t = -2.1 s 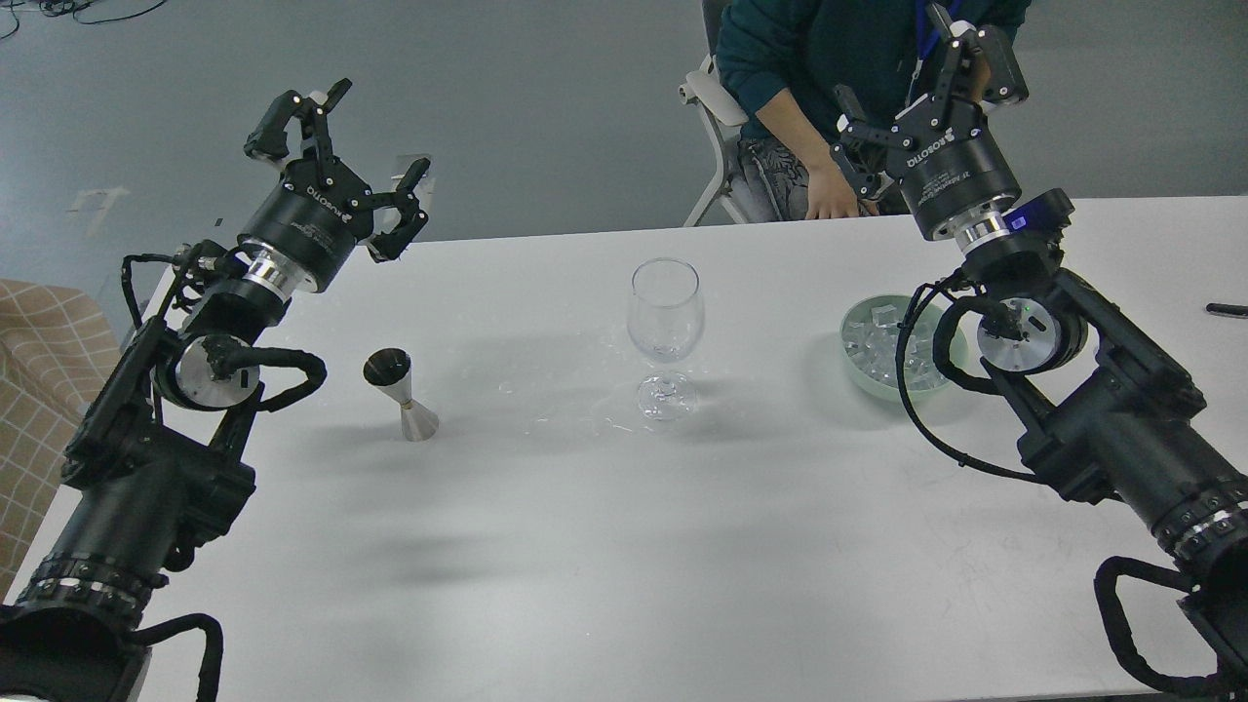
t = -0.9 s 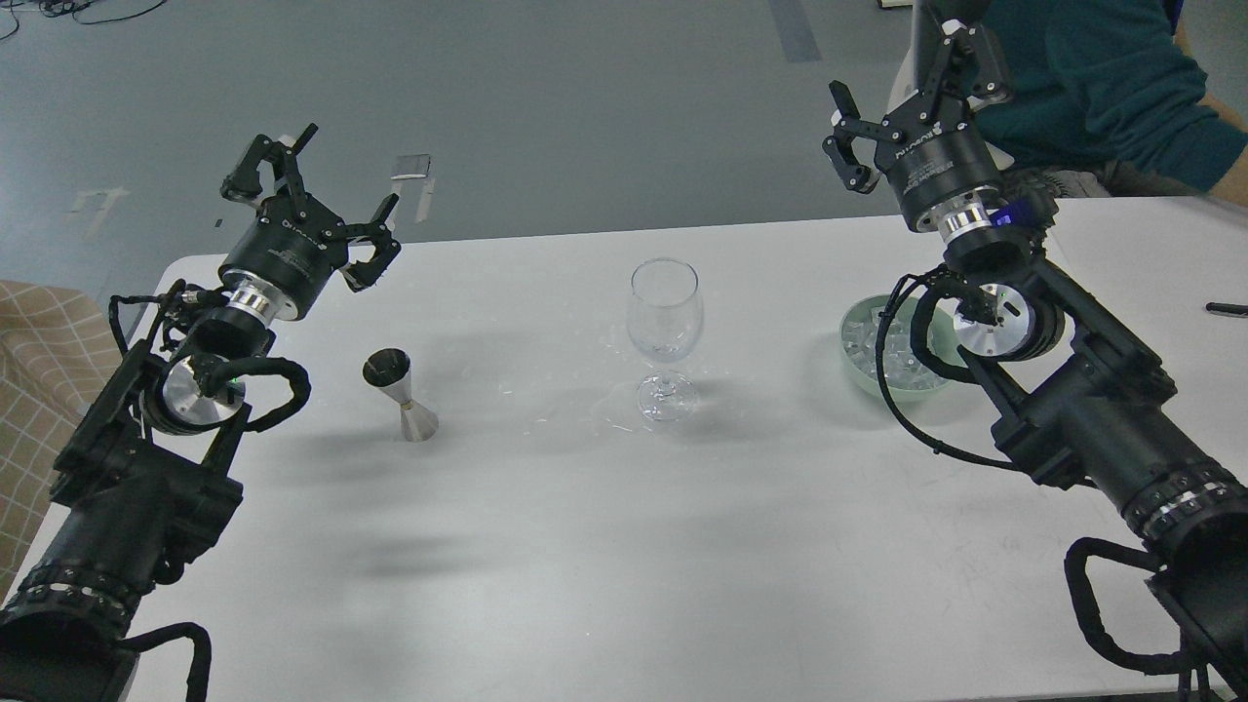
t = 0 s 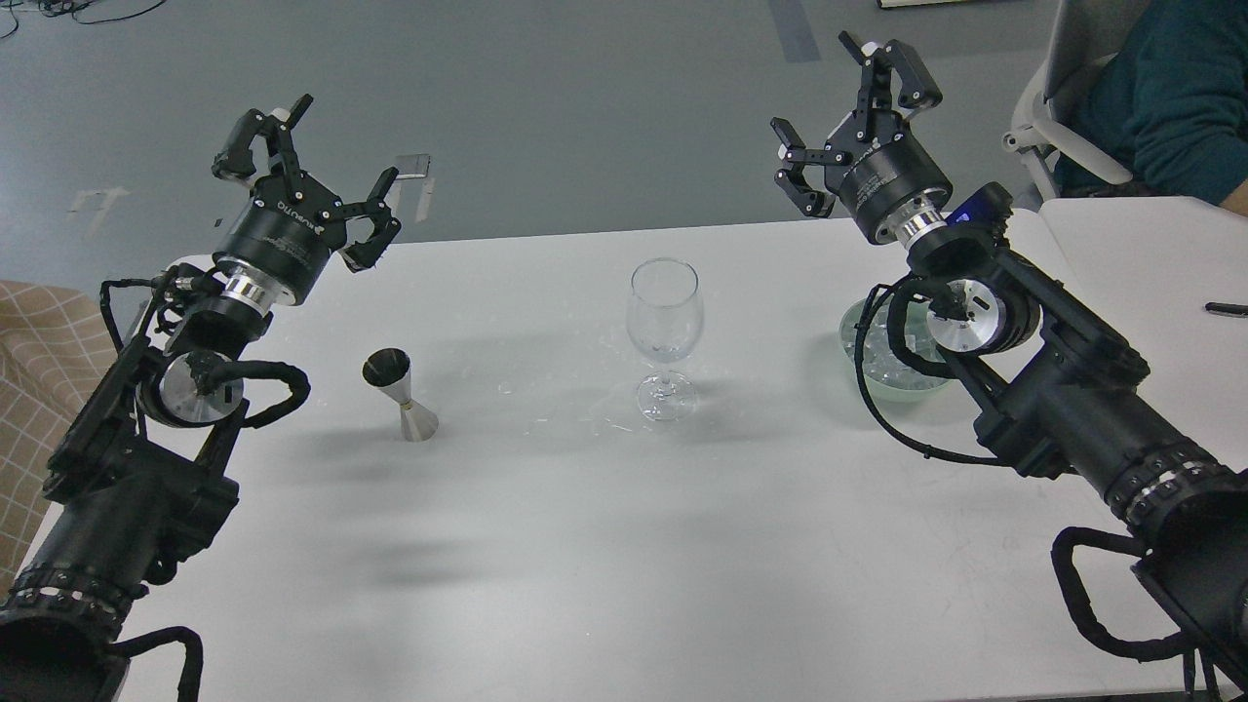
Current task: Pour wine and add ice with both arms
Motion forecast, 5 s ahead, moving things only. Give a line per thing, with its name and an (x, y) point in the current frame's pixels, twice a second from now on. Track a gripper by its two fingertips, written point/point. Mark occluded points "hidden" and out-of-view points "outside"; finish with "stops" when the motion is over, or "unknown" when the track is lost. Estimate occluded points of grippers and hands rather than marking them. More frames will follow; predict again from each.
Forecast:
robot's left gripper: (309, 99)/(388, 165) (301, 83)/(384, 149) (296, 96)/(378, 161) (296, 111)/(377, 175) (294, 122)/(375, 185) (296, 111)/(379, 174) (190, 156)/(288, 216) (229, 343)/(324, 390) (290, 400)/(378, 421) (321, 401)/(403, 418) (344, 389)/(422, 409)
robot's right gripper: (841, 43)/(778, 121) (828, 52)/(768, 130) (826, 55)/(766, 133) (831, 58)/(773, 135) (838, 56)/(780, 134) (829, 62)/(773, 140) (829, 57)/(773, 137) (831, 55)/(776, 134) (834, 59)/(780, 138) (826, 67)/(774, 146) (825, 72)/(773, 150)

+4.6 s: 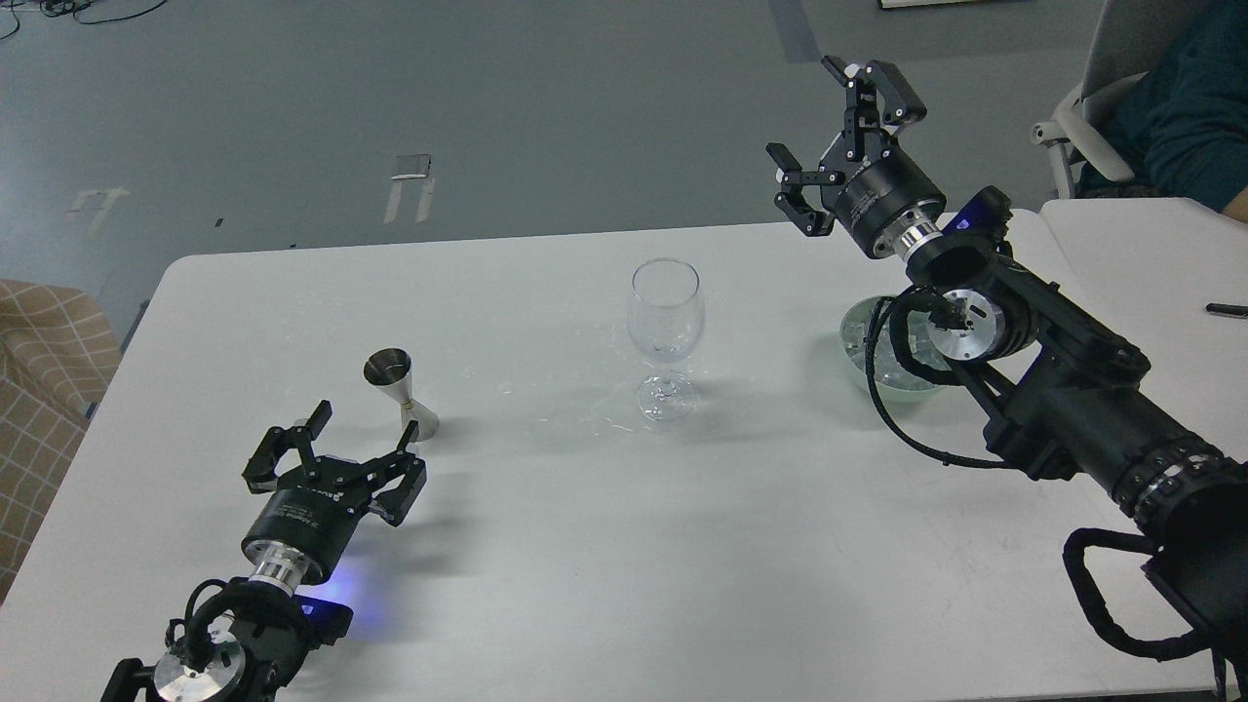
steel jigger: (402, 394) (402, 394) (402, 394) (402, 394) (397, 390) (405, 354) (424, 295) (488, 257) (543, 236) (574, 228) (590, 222)
robot's left gripper: (329, 406)/(410, 424) (347, 386)/(424, 407) (359, 382)/(433, 405) (378, 370)/(428, 385) (400, 376)/(409, 379) (391, 371)/(391, 371) (408, 293)/(408, 293) (503, 250)/(503, 250) (548, 239)/(548, 239) (584, 223)/(584, 223) (599, 219)/(599, 219)
robot's right gripper: (826, 67)/(774, 146) (824, 74)/(773, 152) (819, 79)/(769, 158) (819, 78)/(769, 157) (820, 81)/(770, 159) (821, 82)/(772, 160) (821, 84)/(772, 161) (821, 89)/(773, 166) (820, 92)/(772, 169) stops

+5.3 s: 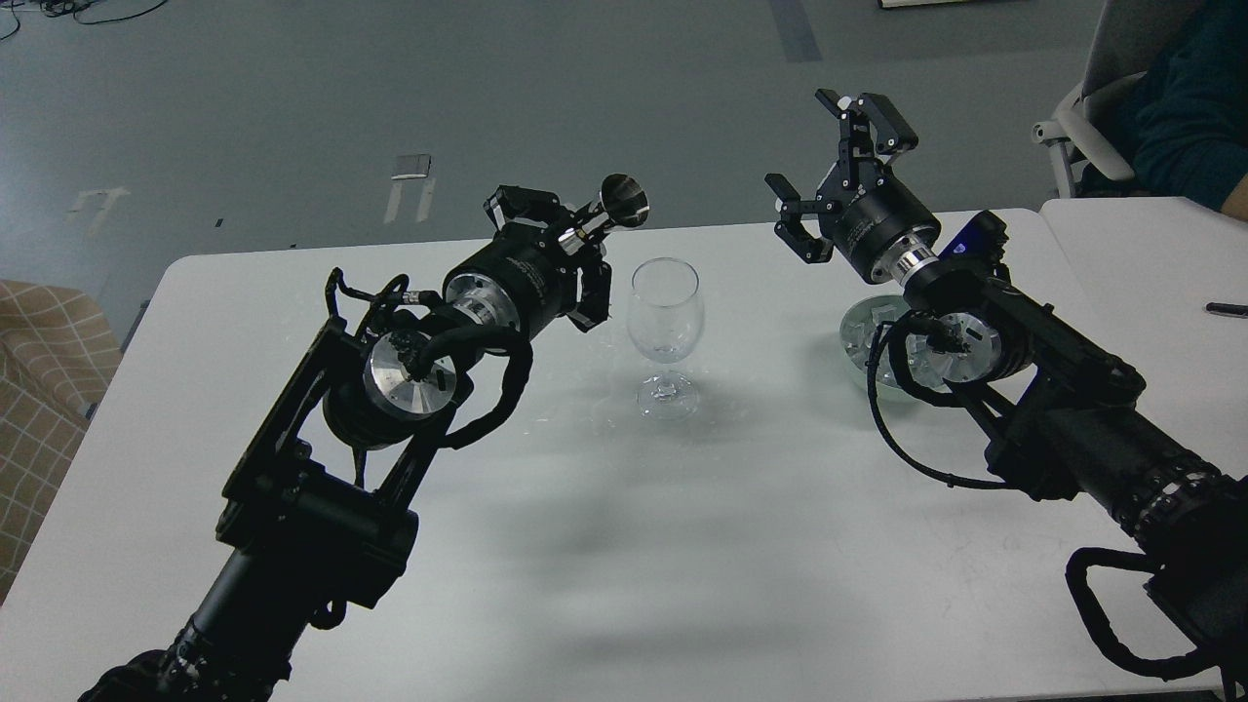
steel jigger: (595, 222) (603, 232) (601, 236) (600, 241) (599, 244) (594, 237) (586, 224) (517, 197) (418, 194) (371, 317) (367, 343)
robot's left gripper: (597, 215)/(597, 215) (600, 222)/(600, 222) (603, 226)/(603, 226) (598, 231)/(598, 231) (594, 229)/(594, 229) (593, 220)/(593, 220) (588, 206)/(588, 206) (550, 201)/(550, 201) (391, 203)/(391, 203) (377, 305)/(377, 305) (369, 335)/(374, 337)
robot's right gripper: (820, 100)/(773, 177) (819, 102)/(772, 178) (819, 103)/(772, 179) (817, 106)/(771, 182) (817, 113)/(770, 188) (817, 117)/(771, 192) (817, 117)/(771, 192) (820, 121)/(774, 195) (814, 126)/(769, 201) stops

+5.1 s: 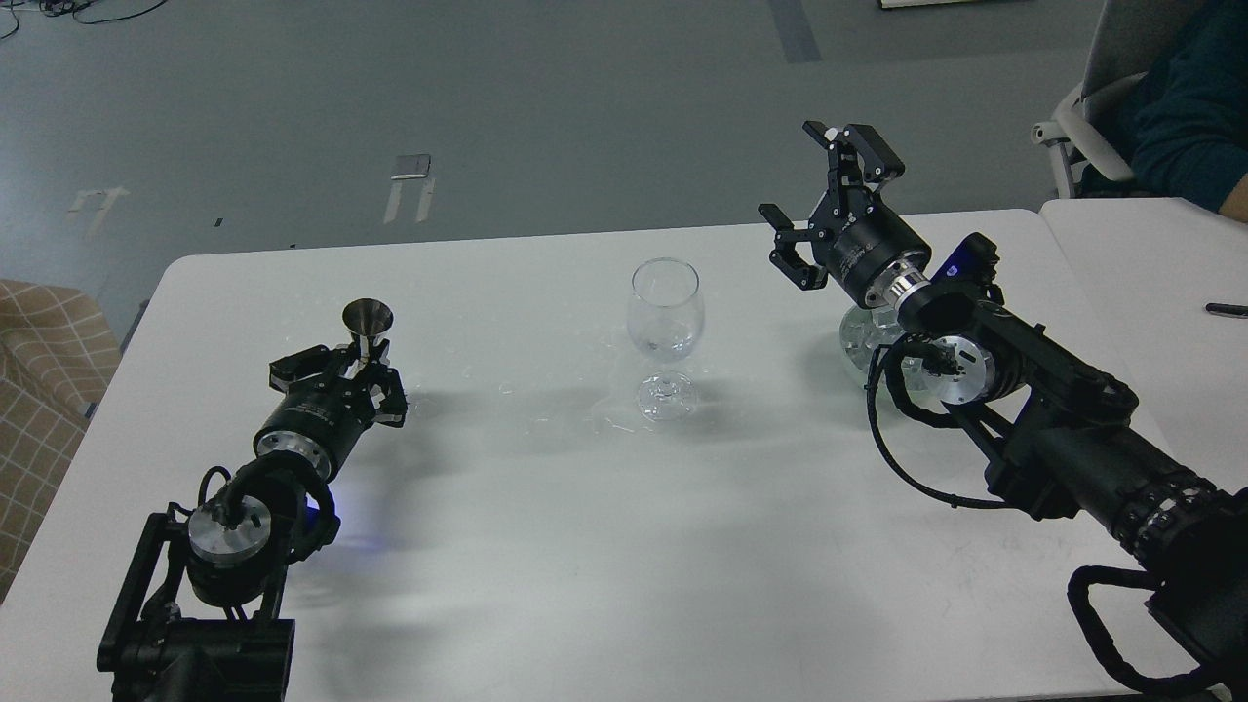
steel jigger: (367, 347) (368, 357) (370, 367) stops
robot's left gripper: (369, 338)/(375, 340) (365, 342)/(385, 348) (357, 351)/(393, 362) (334, 351)/(409, 374) (337, 360)/(412, 384) (339, 388)/(413, 410) (223, 366)/(307, 393) (65, 268)/(162, 320) (147, 108)/(229, 179) (173, 99)/(255, 170) (186, 100)/(267, 171)
robot's right gripper: (807, 132)/(765, 207) (809, 132)/(767, 207) (808, 132)/(767, 207) (808, 132)/(766, 206) (804, 135)/(763, 210) (807, 135)/(766, 210) (819, 130)/(778, 205) (842, 111)/(804, 189) (909, 120)/(919, 184) (910, 280)/(971, 269) (914, 329)/(951, 318)

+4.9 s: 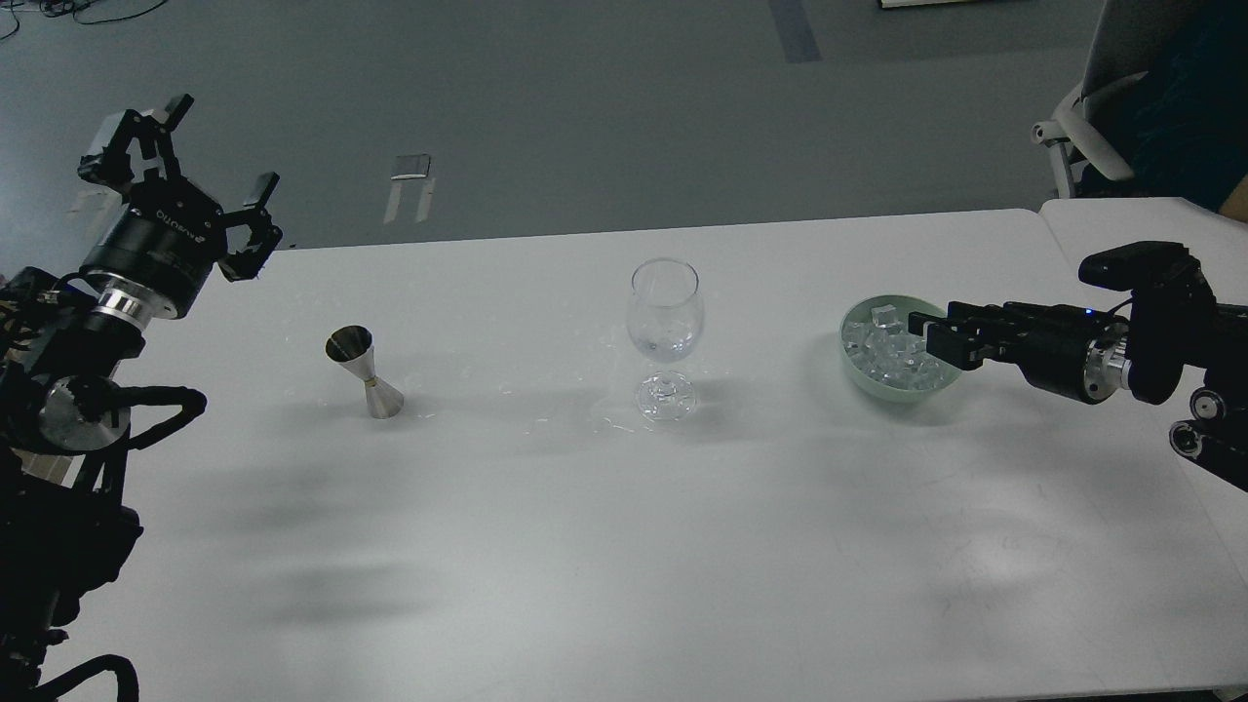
clear ice cube: (889, 349) (889, 349) (889, 349) (889, 349) (889, 350) (890, 355) (892, 352) (895, 345) (910, 307) (859, 127) (678, 181)
robot's right gripper: (911, 329)/(948, 318) (905, 341)/(944, 330) (888, 345)/(927, 333) (888, 347)/(926, 335) (880, 348)/(914, 338) (882, 354)/(913, 345) (889, 347)/(902, 343) (885, 341)/(893, 338) (913, 298)/(922, 295) (858, 106)/(868, 102) (642, 182)/(650, 175)

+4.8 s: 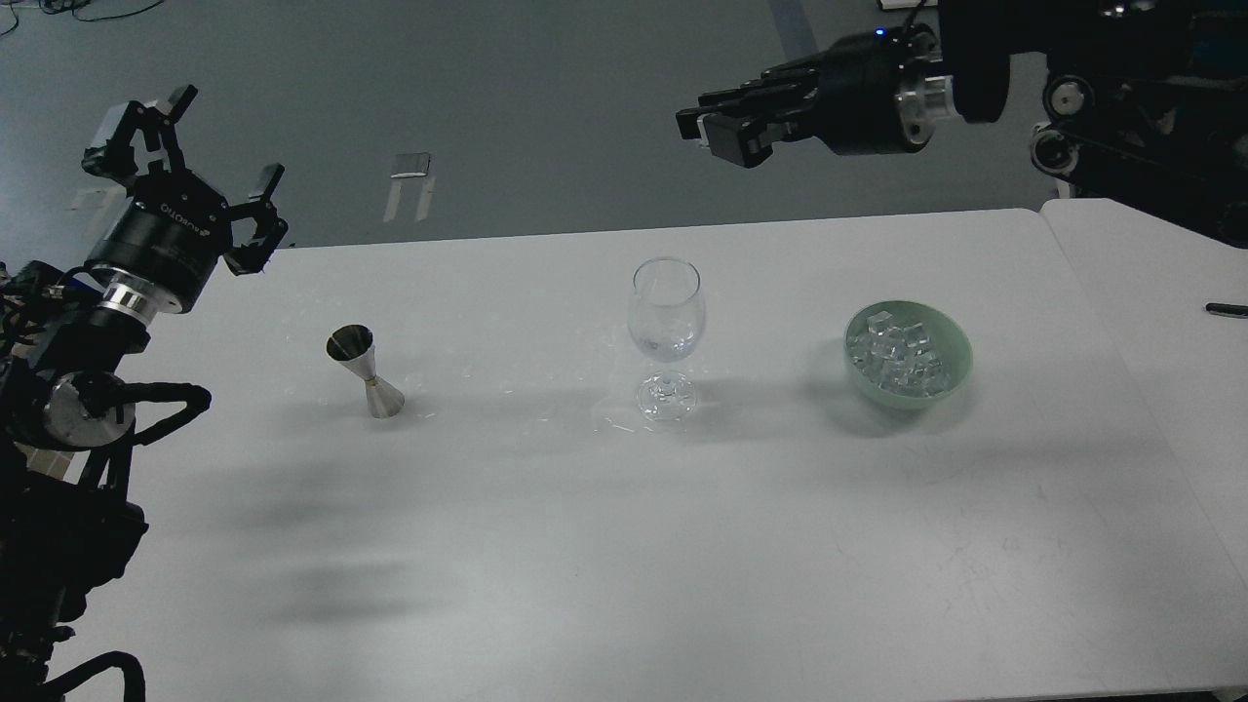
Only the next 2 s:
clear ice cube: (698, 138) (644, 251) (653, 269) (661, 315) (665, 339)
robot's right gripper: (687, 134)/(695, 127) (638, 243)/(646, 236) (649, 261)/(660, 252) (647, 274)/(673, 252) (616, 148)/(674, 131)

